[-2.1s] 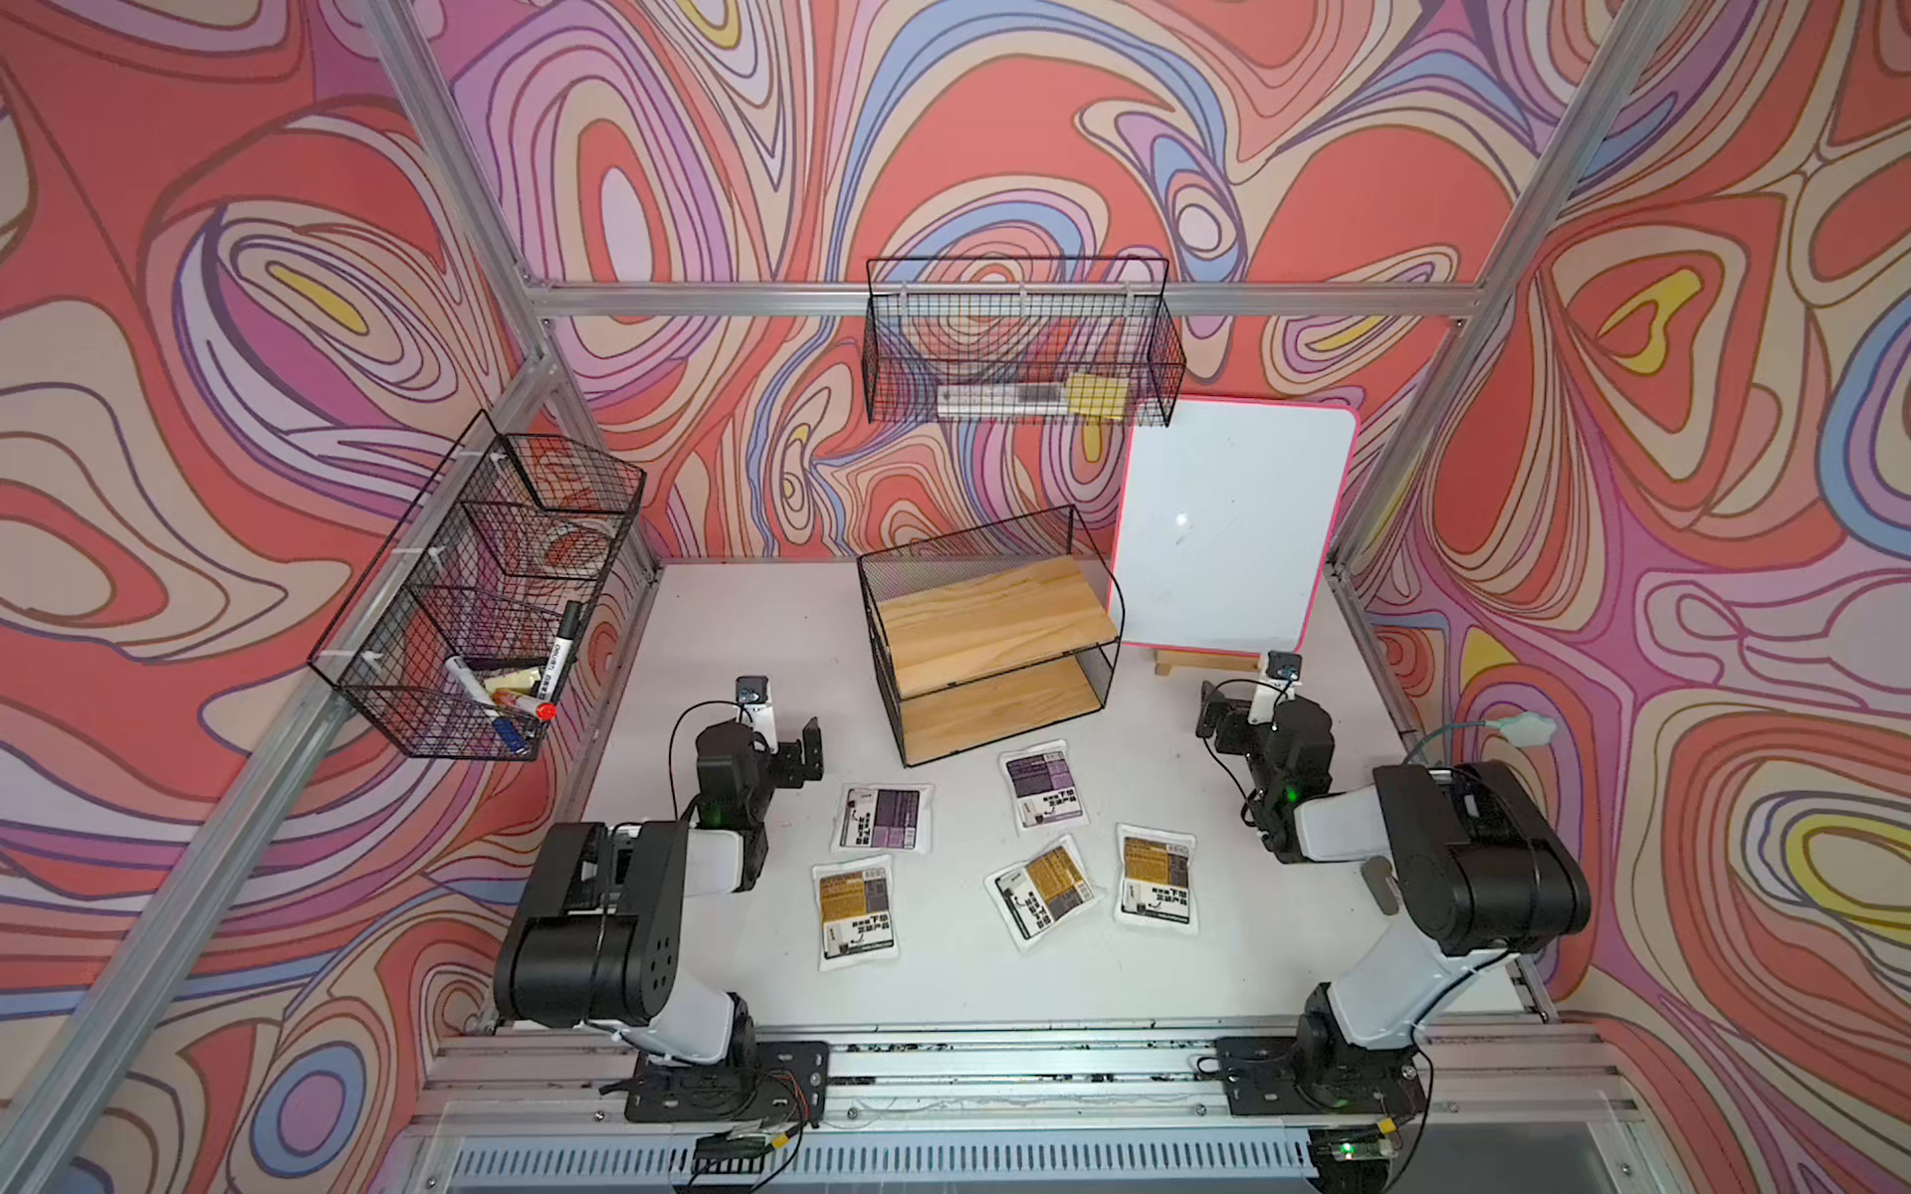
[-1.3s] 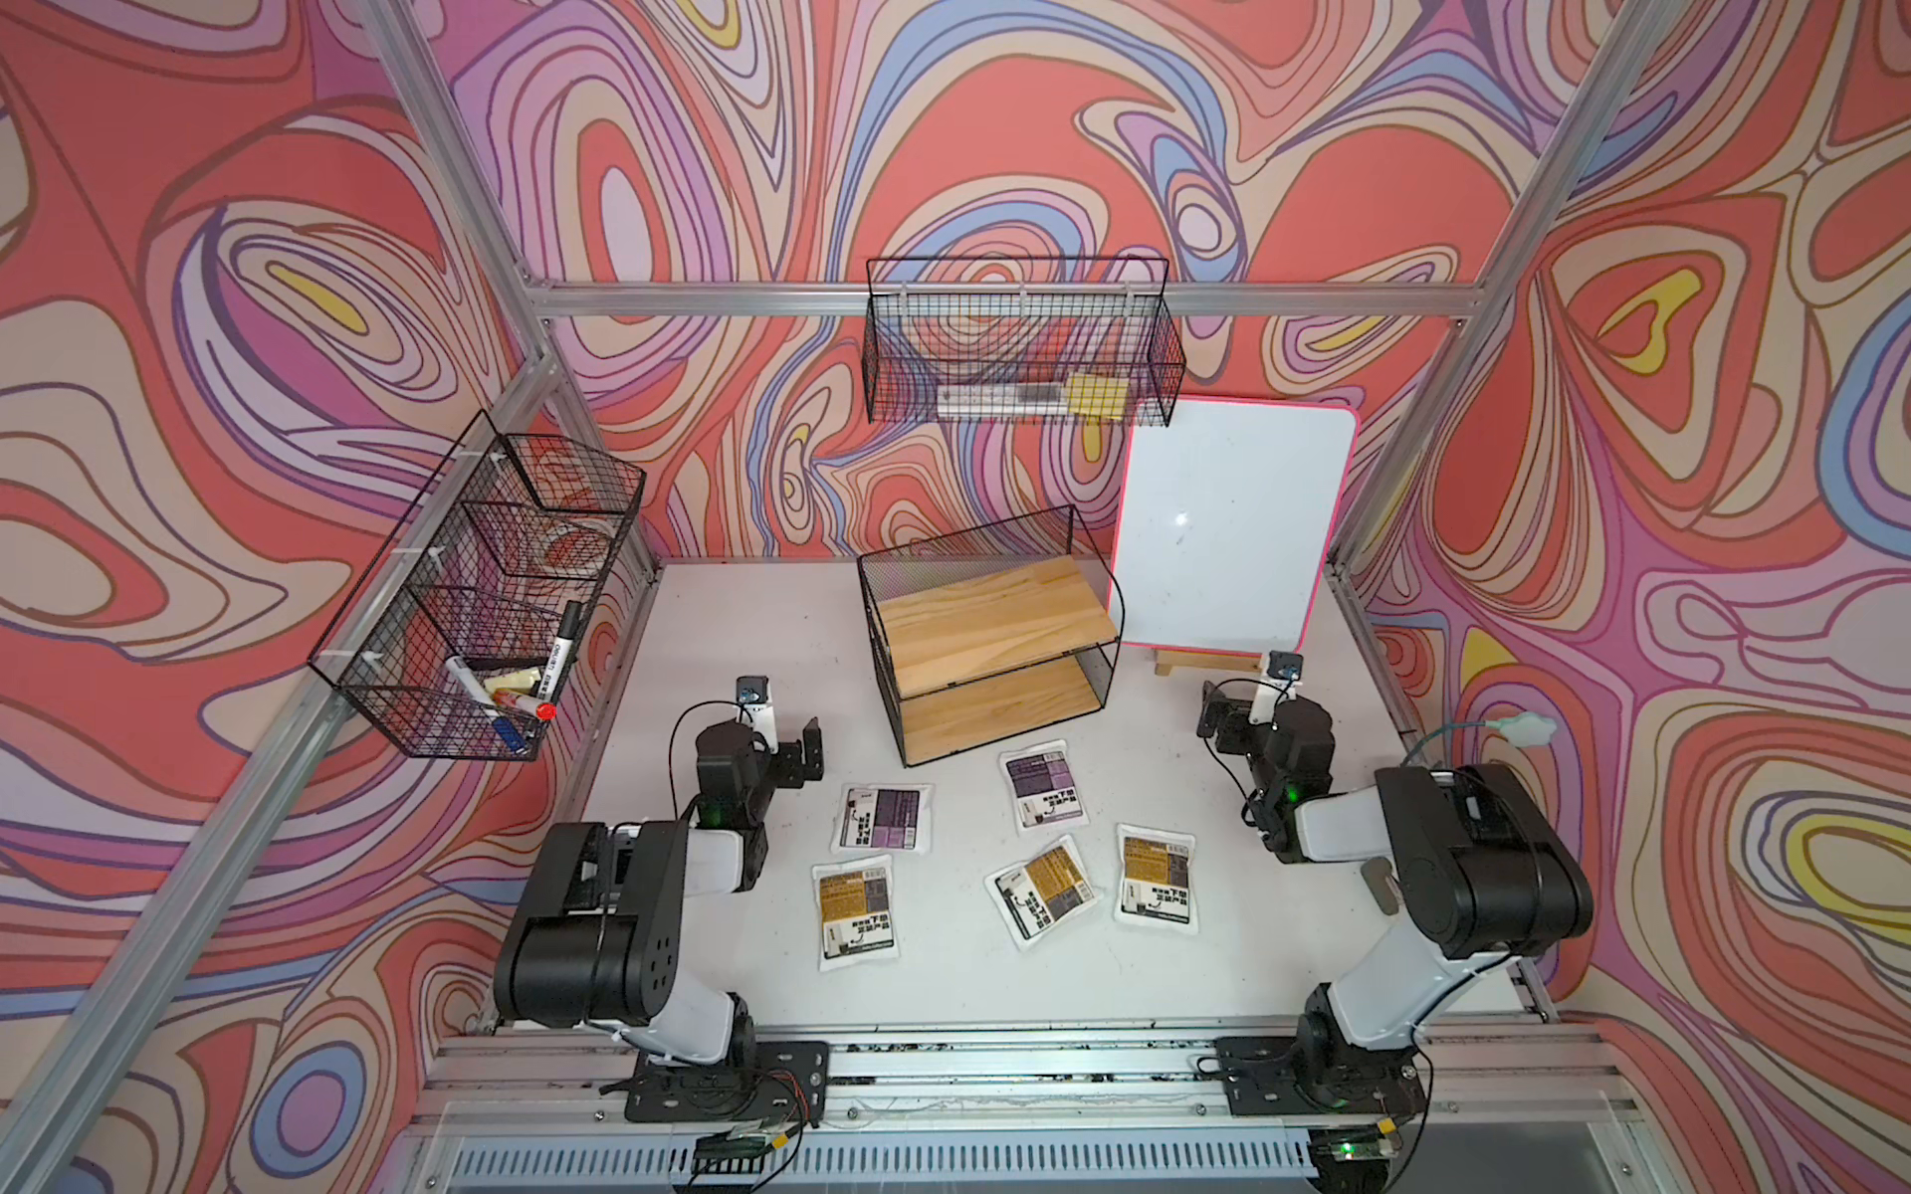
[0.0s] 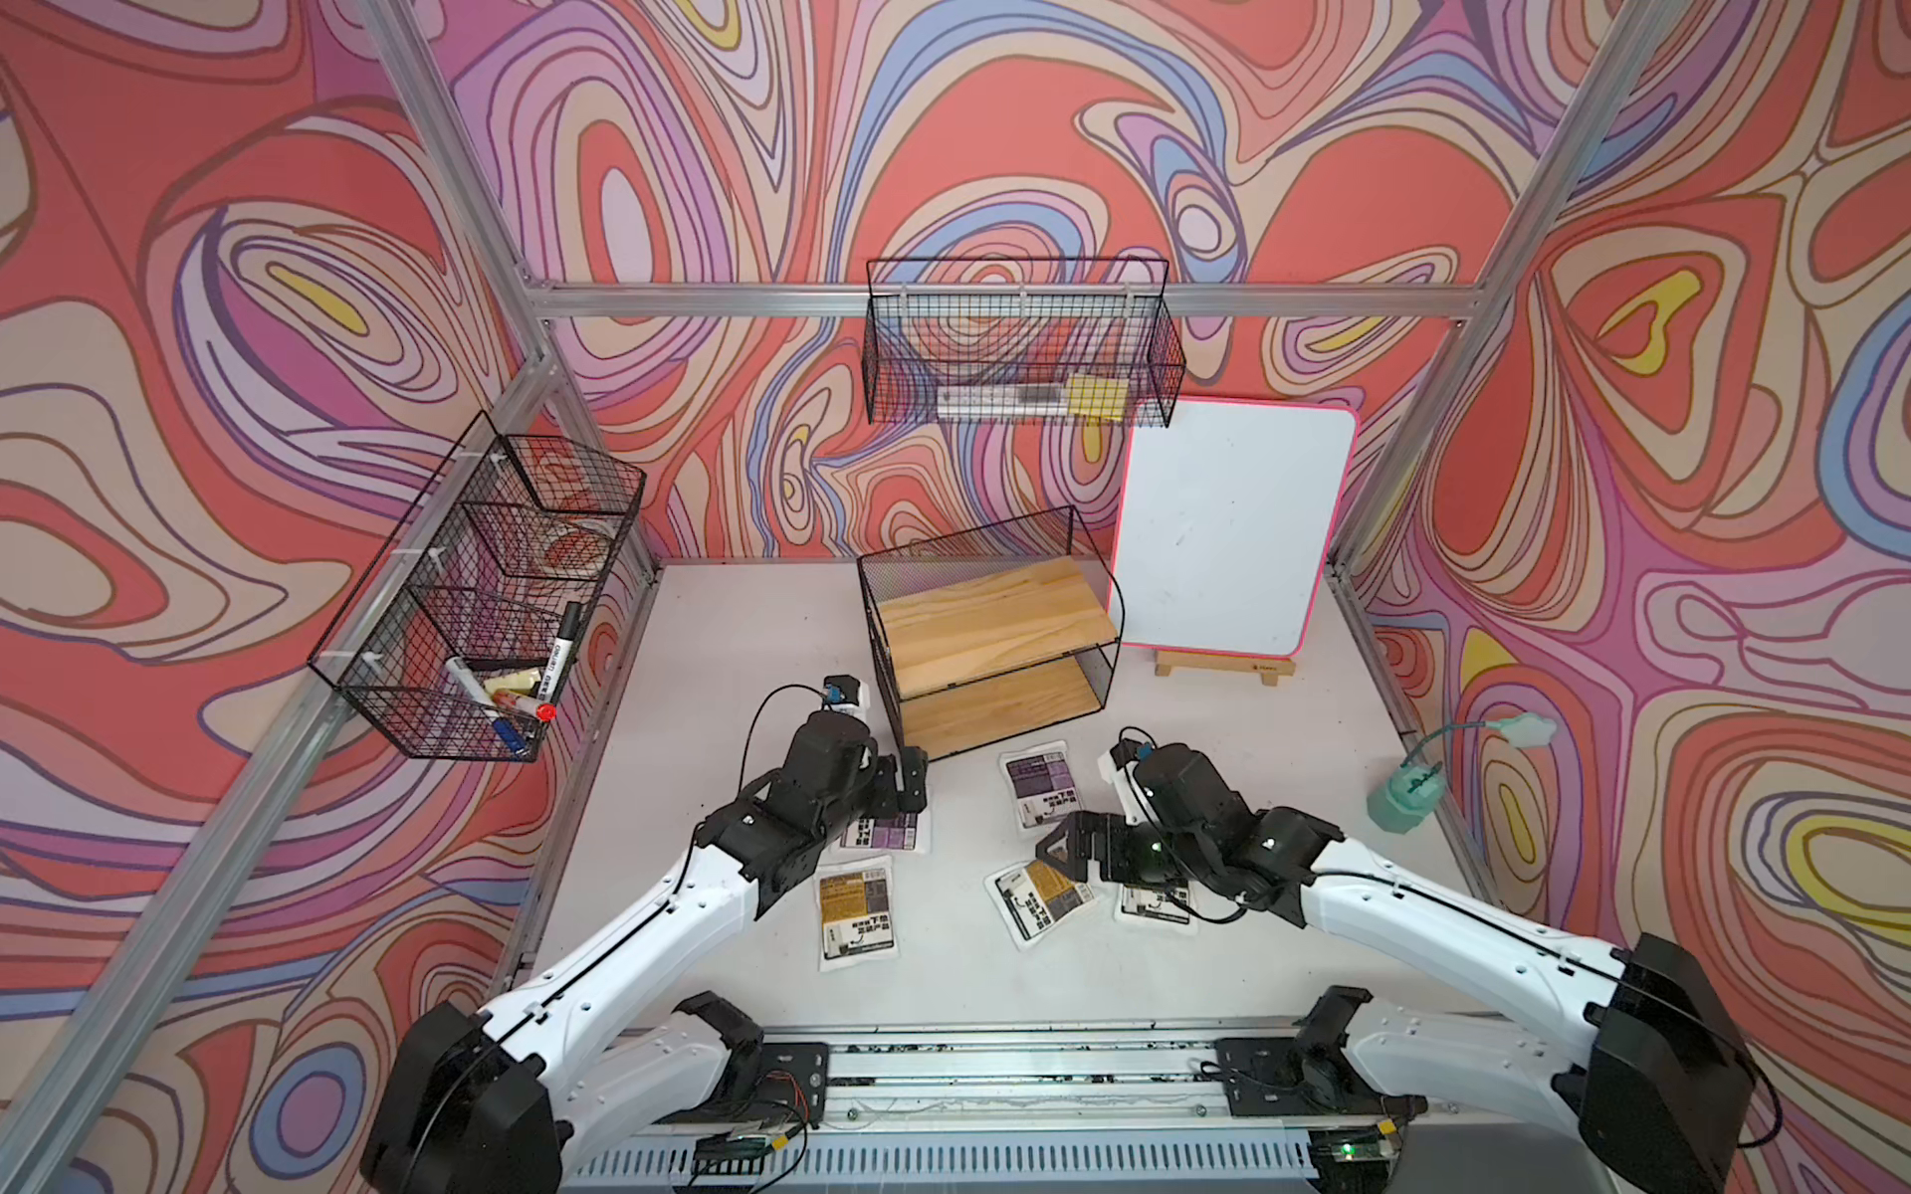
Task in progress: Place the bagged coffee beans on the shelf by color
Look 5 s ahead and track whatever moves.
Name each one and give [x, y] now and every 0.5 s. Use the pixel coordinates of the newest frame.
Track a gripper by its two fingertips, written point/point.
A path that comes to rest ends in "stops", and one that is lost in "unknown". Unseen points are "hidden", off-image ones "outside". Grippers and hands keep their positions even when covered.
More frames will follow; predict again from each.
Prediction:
yellow coffee bag: [1042, 890] [1042, 890] [1020, 879] [1002, 864] [1001, 861] [997, 859] [992, 857] [1000, 796] [1013, 712] [989, 638] [958, 633]
robot's left gripper: [855, 758]/[926, 755] [880, 778]/[950, 779] [881, 781]/[951, 781] [880, 789]/[951, 788] [888, 806]/[958, 807] [895, 818]/[964, 821] [894, 821]/[964, 823] [887, 794]/[959, 796] [847, 695]/[929, 692] [800, 638]/[879, 620] [804, 645]/[880, 625]
robot's right gripper: [1041, 850]/[1102, 859] [1035, 915]/[1099, 929] [987, 878]/[1050, 890] [981, 826]/[1040, 841] [1008, 881]/[1057, 899] [994, 880]/[1023, 894] [1008, 890]/[1014, 894] [1019, 879]/[1021, 880] [1037, 762]/[1039, 762] [1006, 662]/[1008, 663] [973, 654]/[975, 655]

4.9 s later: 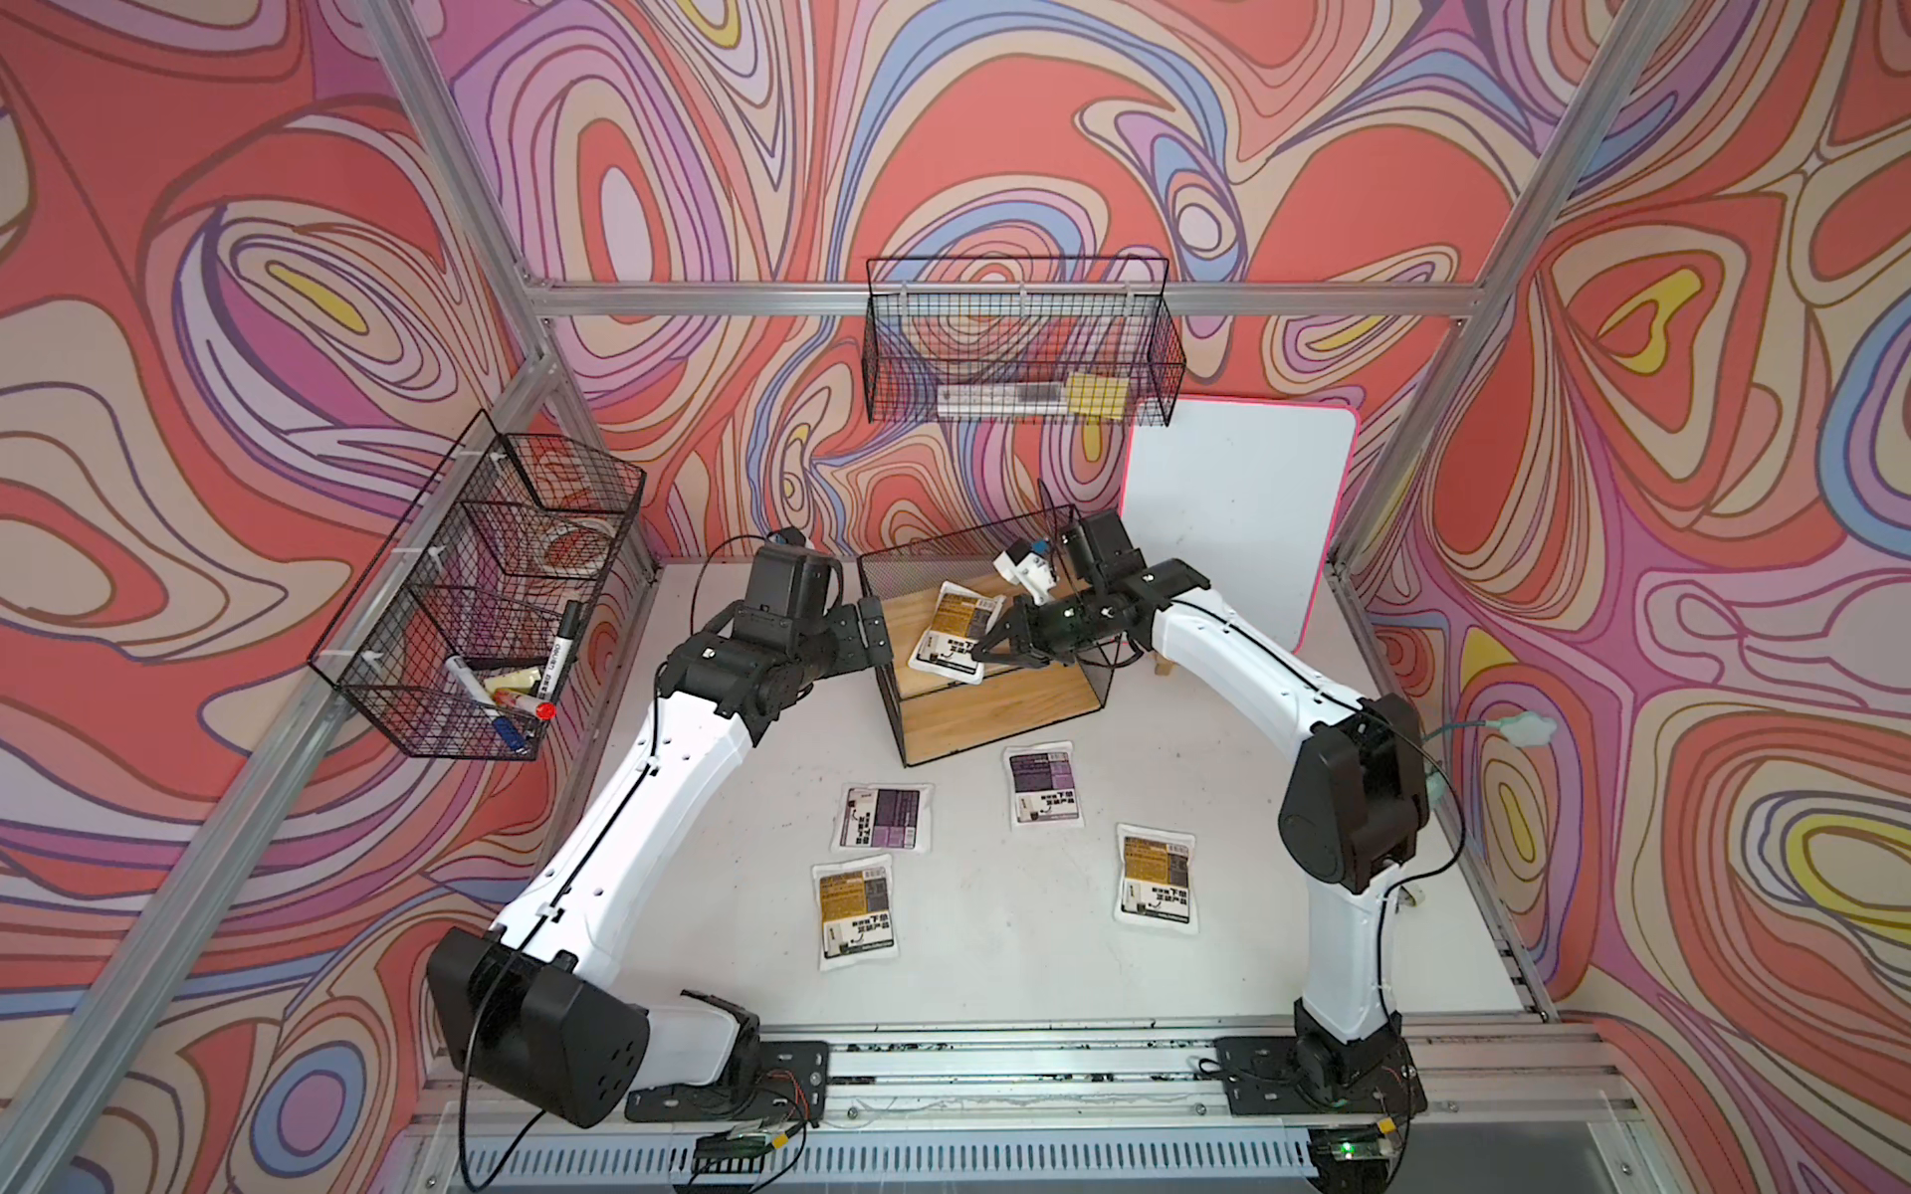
robot's left gripper: [804, 642]/[880, 622] [809, 659]/[884, 638] [808, 665]/[882, 645] [806, 672]/[880, 651] [806, 675]/[880, 654] [806, 678]/[880, 655] [804, 679]/[878, 656] [793, 742]/[866, 718] [789, 863]/[859, 830] [810, 921]/[882, 891] [836, 945]/[904, 915]
robot's right gripper: [976, 654]/[977, 655] [965, 638]/[992, 647] [967, 621]/[976, 625] [954, 604]/[963, 609] [949, 606]/[955, 610] [940, 602]/[954, 613] [944, 601]/[968, 620] [978, 611]/[1005, 629] [1007, 729]/[1038, 744] [996, 781]/[1029, 793] [994, 786]/[1027, 798]

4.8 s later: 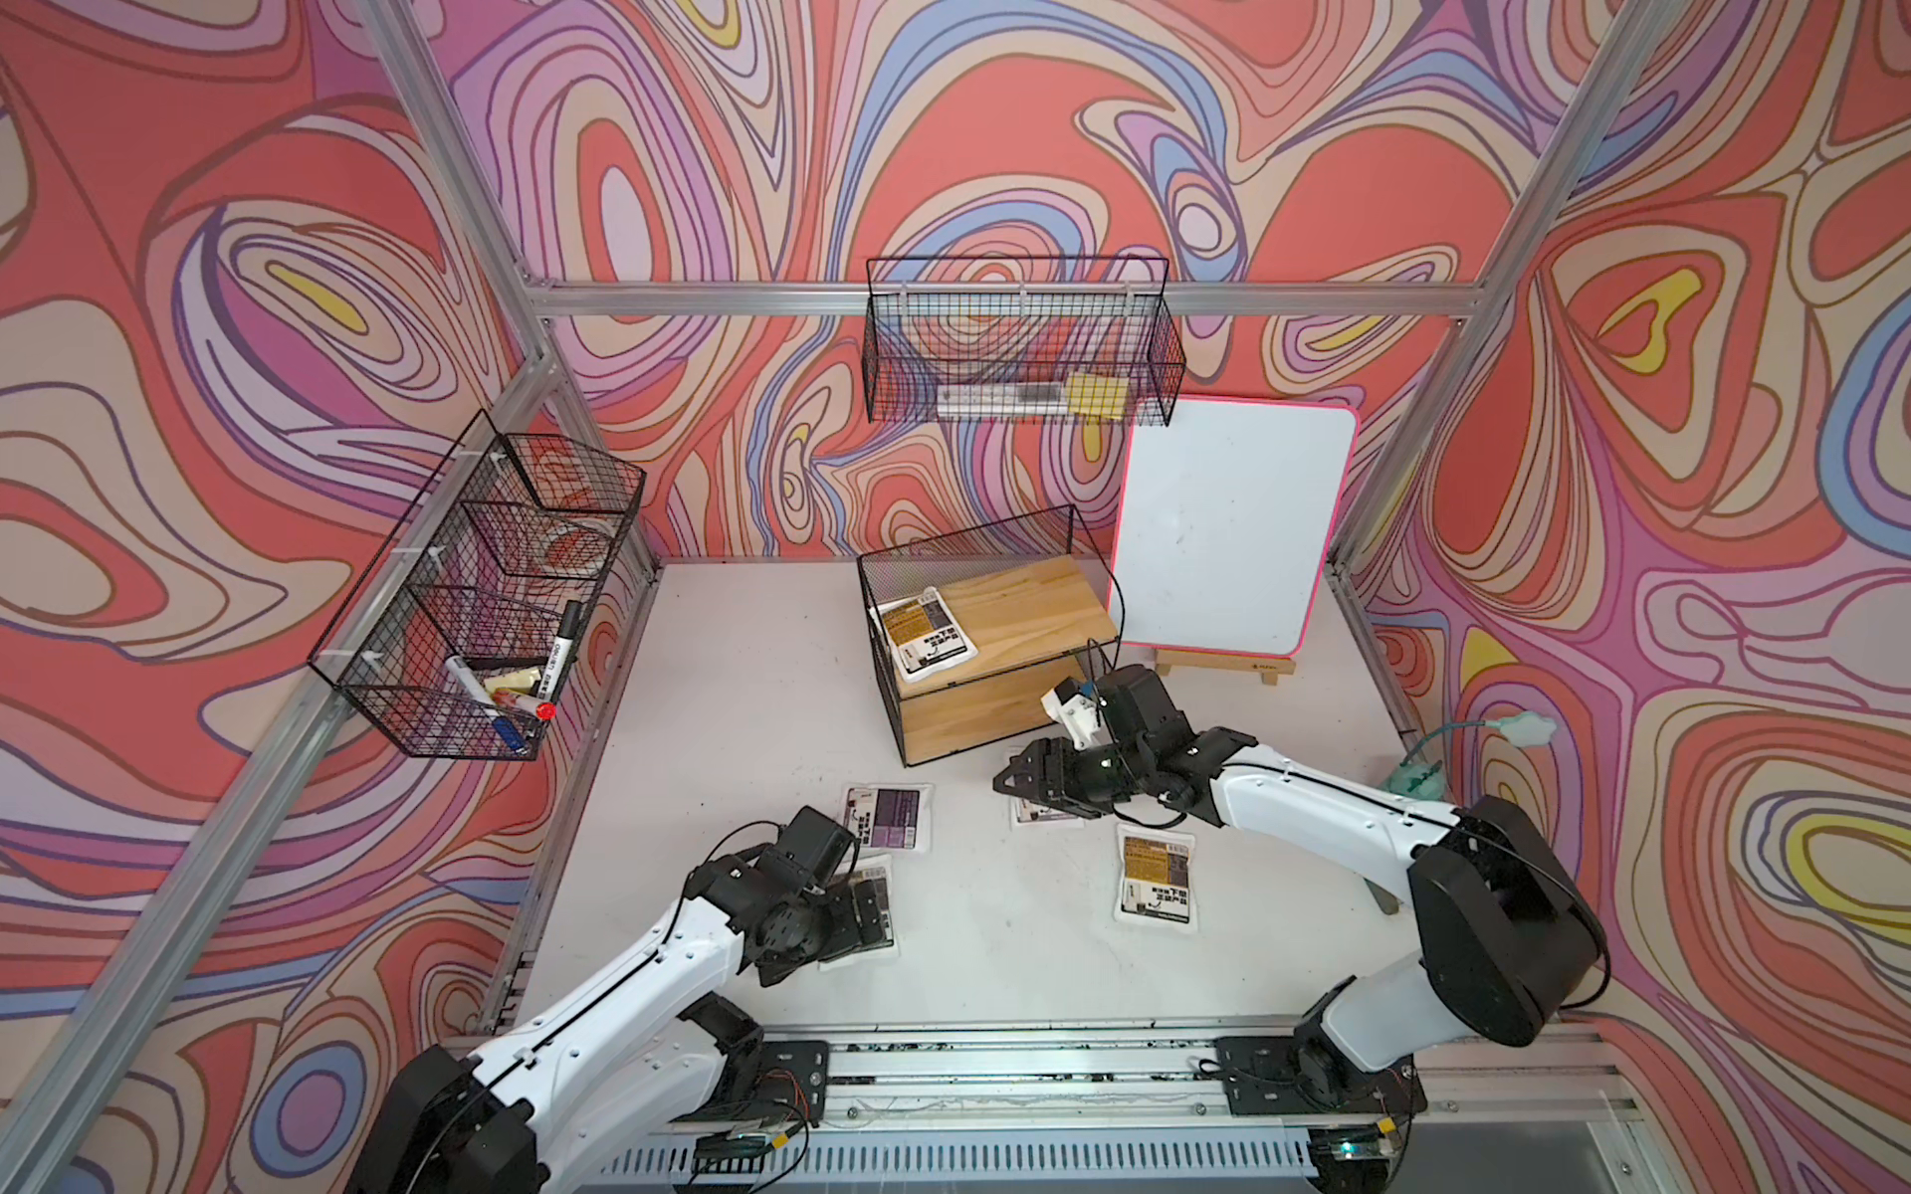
yellow coffee bag: [857, 910] [885, 894] [903, 878] [920, 862] [925, 860] [928, 860] [929, 862] [944, 878] [965, 890] [986, 877] [998, 754]
robot's left gripper: [812, 956]/[883, 924] [907, 918]/[972, 901] [878, 885]/[949, 872] [816, 904]/[892, 883] [815, 893]/[887, 871] [821, 889]/[892, 868] [821, 889]/[892, 868] [812, 891]/[886, 869] [813, 875]/[888, 852] [820, 837]/[896, 816] [816, 761]/[894, 739]
robot's right gripper: [996, 786]/[1030, 797] [994, 792]/[1028, 804] [996, 811]/[1030, 823] [970, 837]/[1003, 846] [965, 839]/[998, 848] [944, 829]/[971, 838] [948, 838]/[959, 842] [969, 862]/[971, 863] [988, 871]/[990, 872] [1018, 862]/[1020, 863] [1034, 732]/[1036, 733]

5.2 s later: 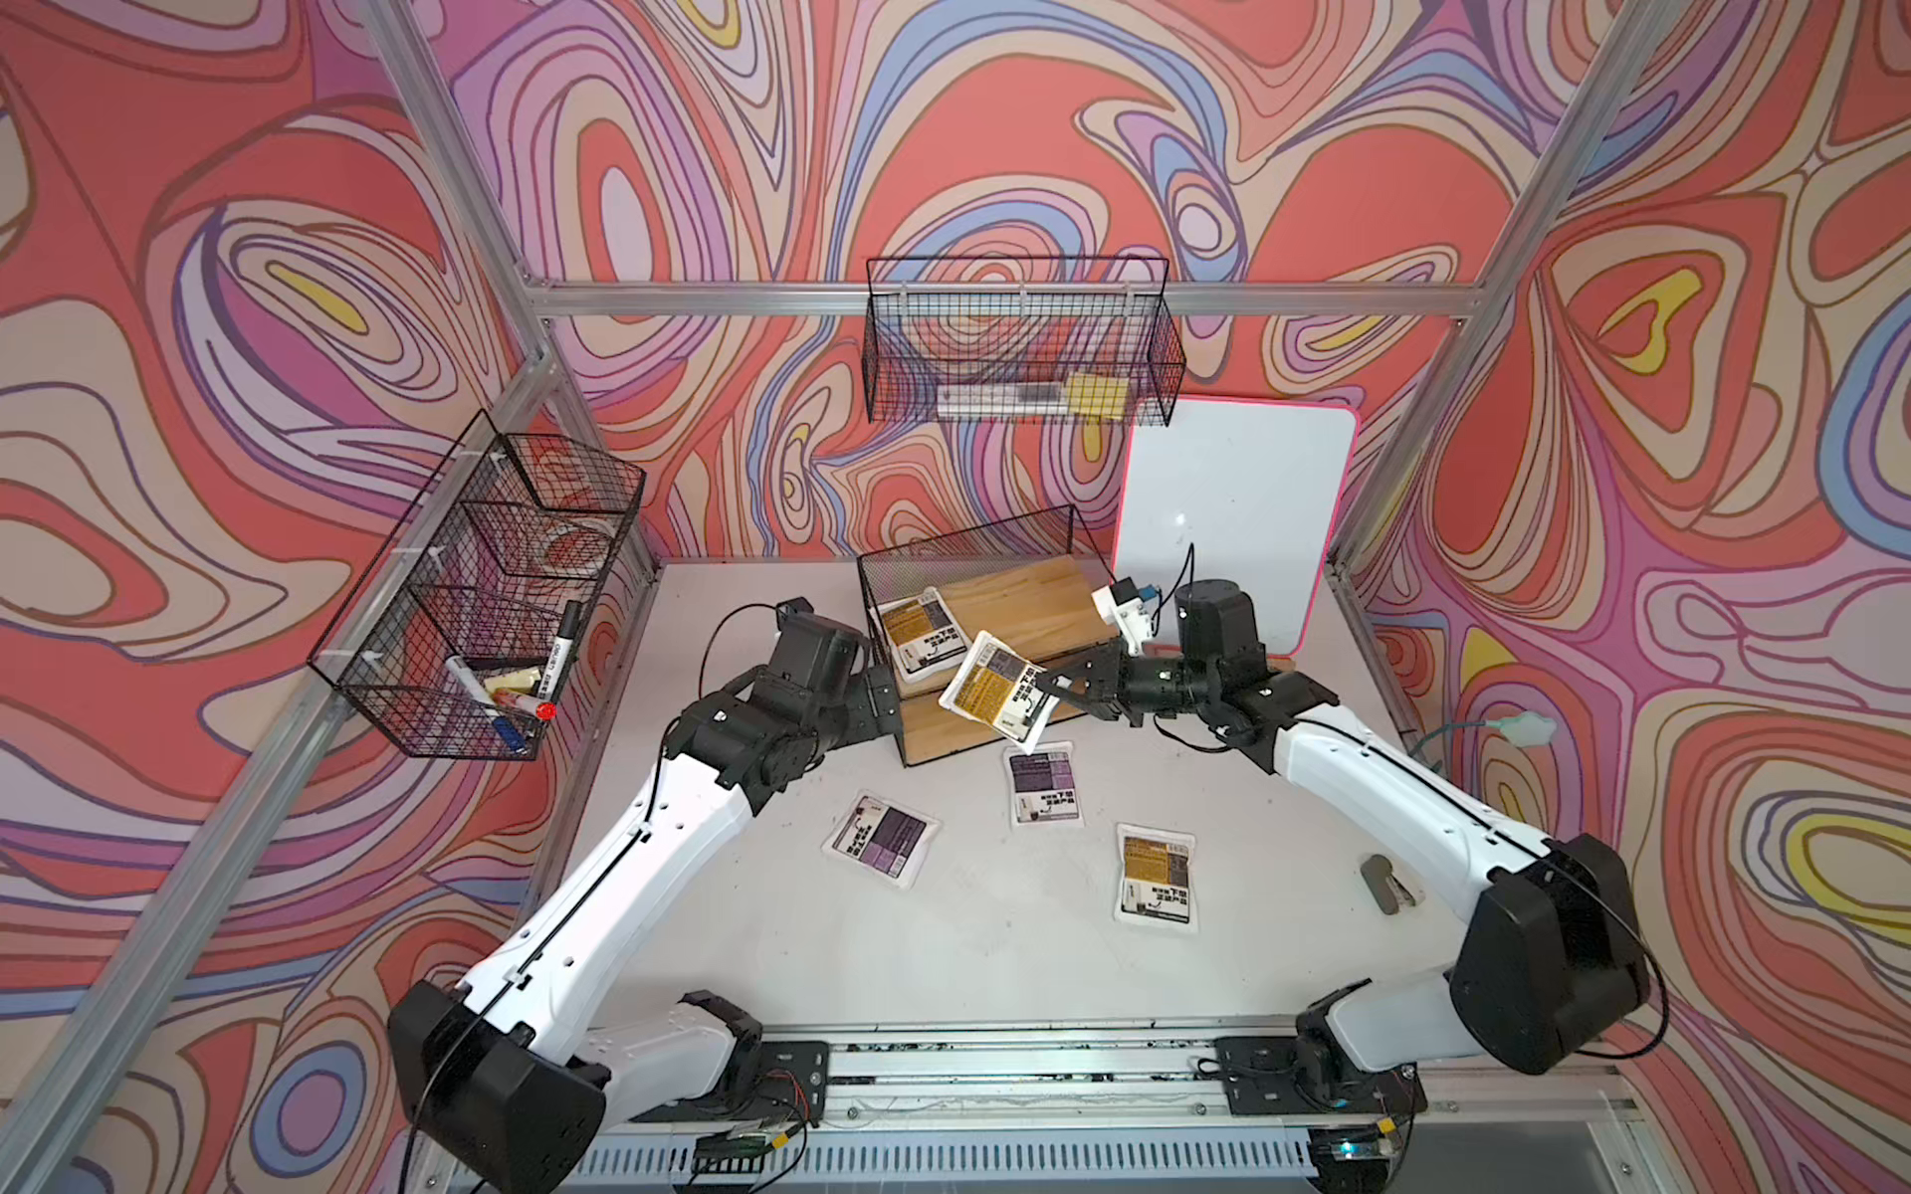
yellow coffee bag: [1003, 690] [1015, 597] [1012, 597] [1007, 595] [1000, 600] [993, 610] [989, 614] stops
robot's left gripper: [811, 717]/[888, 694] [816, 655]/[891, 631] [817, 677]/[891, 653] [819, 688]/[892, 662] [819, 692]/[891, 666] [819, 693]/[891, 667] [818, 690]/[890, 664] [817, 641]/[890, 616] stops
robot's right gripper: [1040, 682]/[1041, 684] [1046, 596]/[1048, 598] [1041, 596]/[1043, 598] [1034, 597]/[1036, 599] [1022, 597]/[1024, 599] [1004, 593]/[1030, 621] [1006, 576]/[1046, 599] [998, 596]/[1043, 612] [984, 591]/[1027, 606] [974, 590]/[1016, 606] [968, 587]/[1010, 604]

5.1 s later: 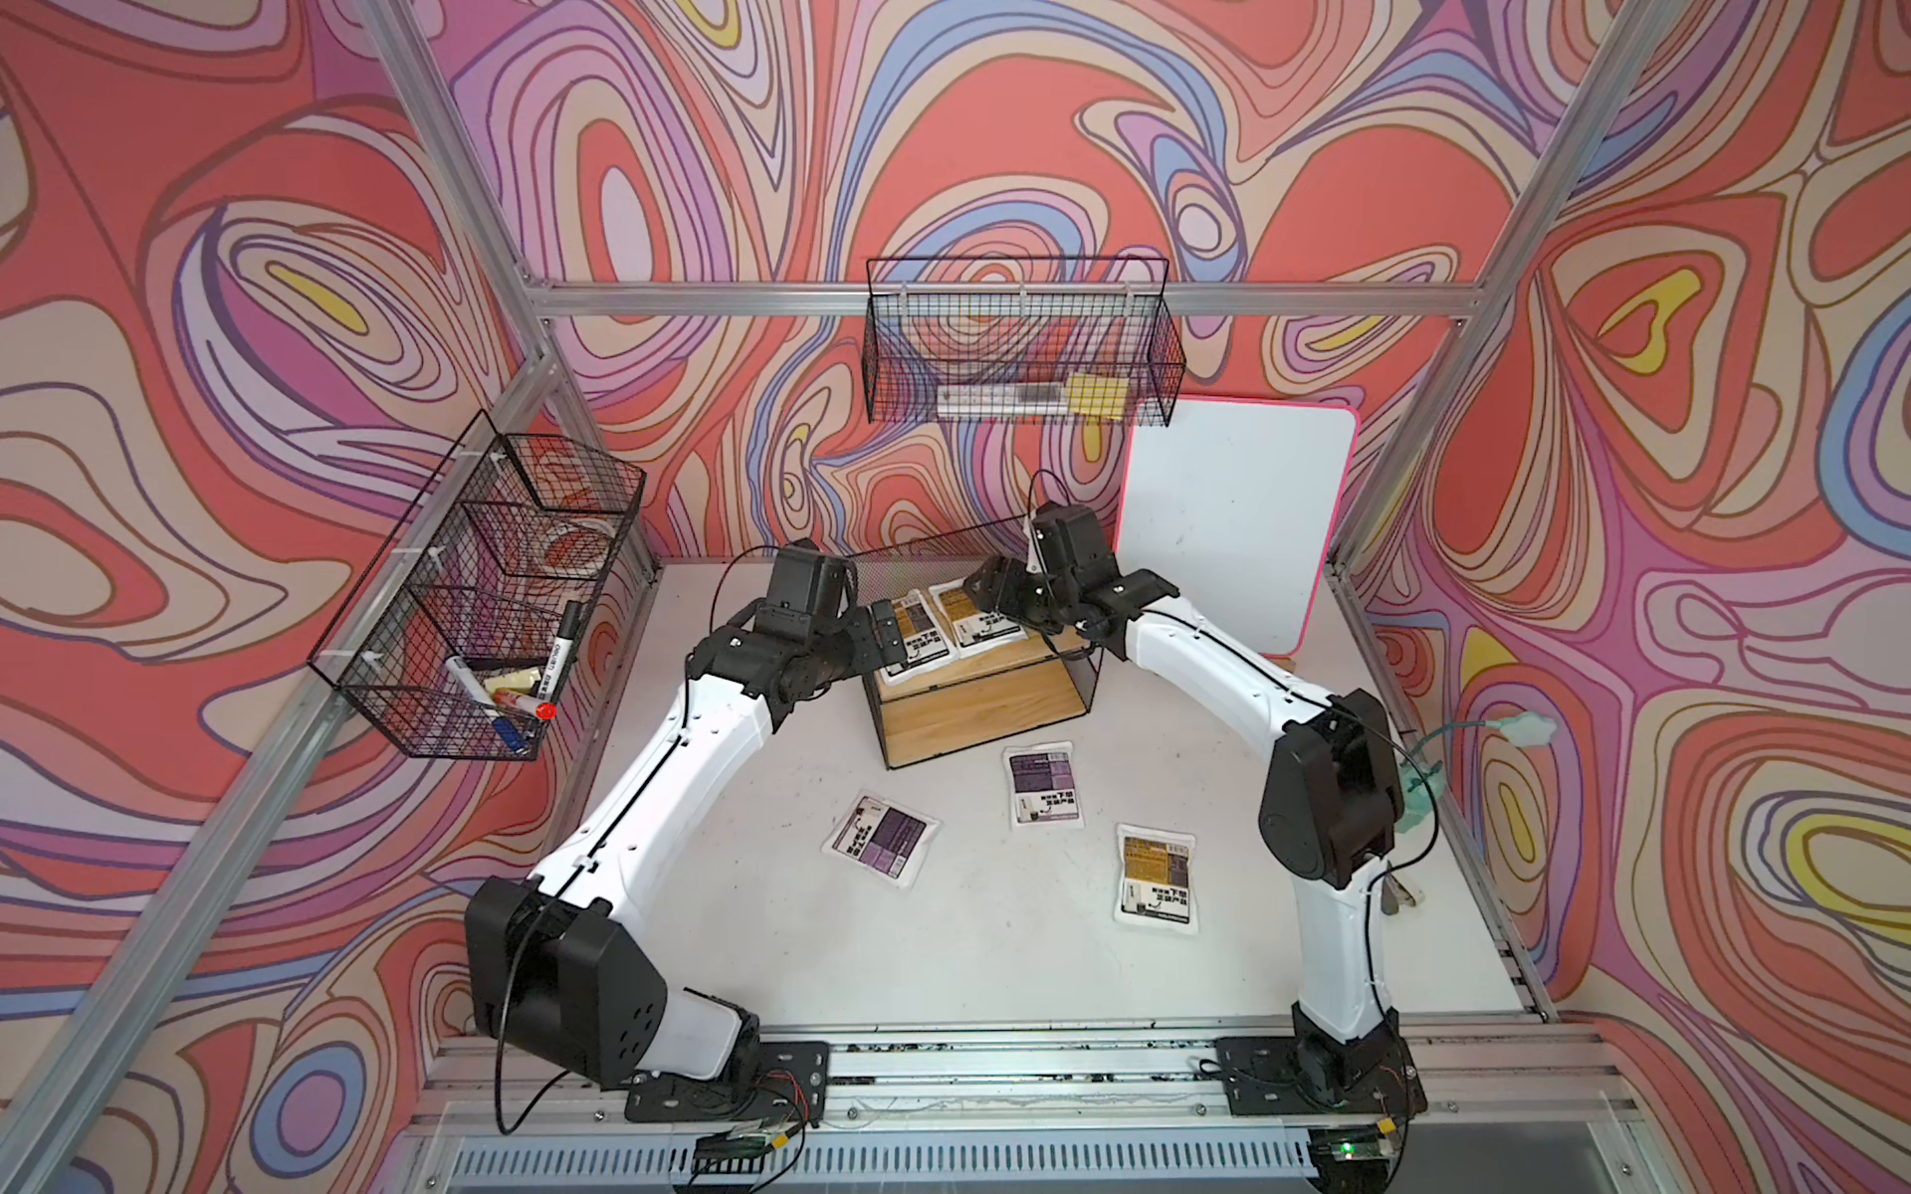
yellow coffee bag: [1156, 878] [1156, 878] [1156, 878] [1156, 878] [1156, 878] [1153, 875] [1107, 863] [1081, 866] [1080, 866] [1062, 863] [1016, 855]
robot's left gripper: [825, 652]/[896, 627] [821, 649]/[893, 625] [827, 674]/[897, 651] [900, 753]/[973, 750] [914, 805]/[987, 811] [920, 804]/[991, 811] [917, 806]/[989, 812] [919, 811]/[990, 818] [919, 825]/[989, 834] [913, 833]/[983, 842] [904, 832]/[976, 841]
robot's right gripper: [966, 586]/[1009, 602] [972, 584]/[1015, 602] [1022, 601]/[1065, 621] [1094, 741]/[1141, 765] [1143, 827]/[1194, 858] [1139, 859]/[1192, 887] [1083, 825]/[1132, 843] [1039, 800]/[1088, 815] [1096, 846]/[1147, 867] [1071, 857]/[1117, 881] [1016, 855]/[1061, 873]

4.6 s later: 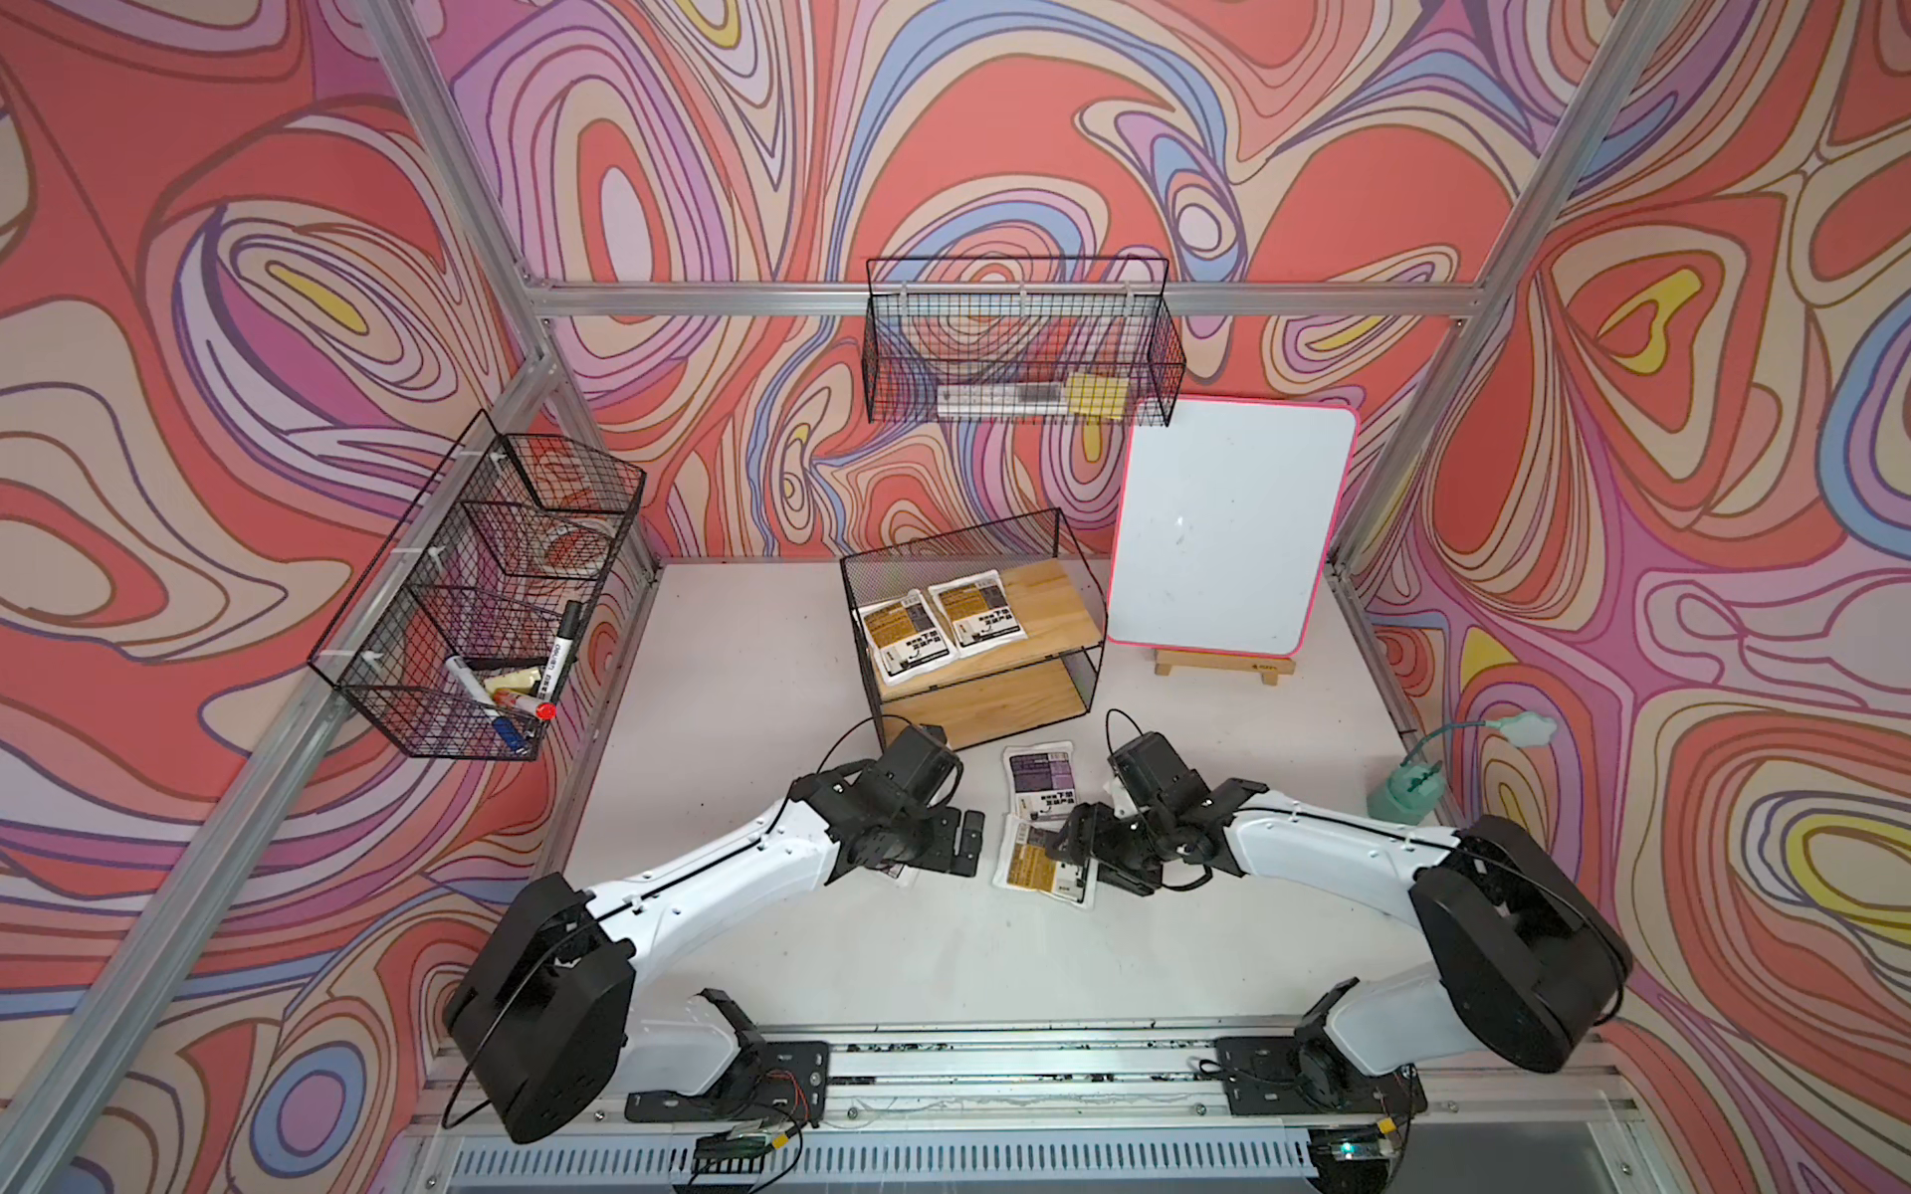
yellow coffee bag: [1045, 860] [1009, 854] [1012, 857] [1015, 860] [1015, 861] [1015, 862] [1015, 863] [1022, 857] [1029, 852] [1036, 786] [1044, 706]
robot's left gripper: [912, 833]/[982, 843] [901, 833]/[972, 842] [895, 839]/[966, 852] [907, 840]/[976, 859] [910, 834]/[978, 853] [912, 834]/[980, 852] [913, 835]/[981, 852] [908, 840]/[977, 857] [916, 800]/[989, 814] [914, 708]/[995, 720] [872, 632]/[956, 636]
robot's right gripper: [1051, 853]/[1095, 876] [1022, 860]/[1066, 879] [1033, 855]/[1072, 879] [1027, 851]/[1063, 876] [1026, 846]/[1060, 873] [1023, 844]/[1053, 871] [1024, 864]/[1042, 885] [1030, 881]/[1034, 885] [1045, 876]/[1048, 880] [1055, 833]/[1059, 837] [1052, 734]/[1055, 738]

